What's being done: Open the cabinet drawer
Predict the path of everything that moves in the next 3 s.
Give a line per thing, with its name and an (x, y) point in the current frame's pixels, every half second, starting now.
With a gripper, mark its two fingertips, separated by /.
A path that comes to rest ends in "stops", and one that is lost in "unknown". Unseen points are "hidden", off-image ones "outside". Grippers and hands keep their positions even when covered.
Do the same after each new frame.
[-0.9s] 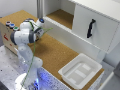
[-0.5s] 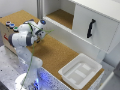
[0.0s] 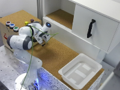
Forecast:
wooden drawer with black handle: (33, 37) (35, 38) stops
gripper: (42, 39)/(41, 37) (45, 40)/(44, 39) (48, 44)/(45, 40) (49, 42)/(45, 38) (47, 36)/(41, 33) (42, 31)/(35, 30) (40, 28)/(33, 28)

